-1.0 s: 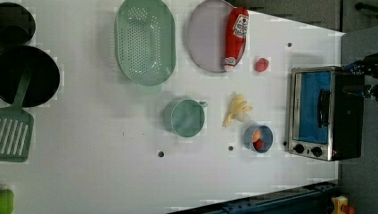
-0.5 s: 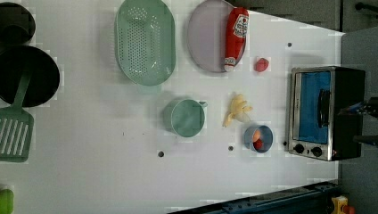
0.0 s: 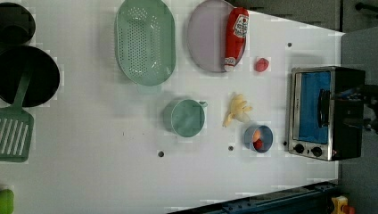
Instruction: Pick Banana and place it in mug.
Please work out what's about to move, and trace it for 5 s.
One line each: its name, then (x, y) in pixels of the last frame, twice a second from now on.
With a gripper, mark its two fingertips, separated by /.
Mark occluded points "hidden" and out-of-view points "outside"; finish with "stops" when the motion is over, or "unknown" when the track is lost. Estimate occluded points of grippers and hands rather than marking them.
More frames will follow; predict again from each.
peeled yellow toy banana: (237, 110) (237, 110) (237, 110) (237, 110) (241, 113) (261, 103) (304, 92) (285, 100) (251, 108) (221, 112) (192, 116)
black robot gripper: (332, 96)/(344, 122) (297, 101)/(304, 118) (262, 106)/(265, 115) (235, 111)/(235, 114) (236, 115)/(235, 117) (256, 106)/(256, 109) (298, 97)/(298, 100) (277, 104)/(277, 108) (246, 111)/(245, 115) (226, 112)/(224, 117) (206, 114)/(203, 119)

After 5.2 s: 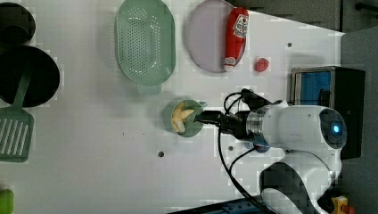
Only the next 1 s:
black robot gripper: (198, 114)/(194, 119) (256, 96)/(265, 113) (299, 83)/(320, 109)

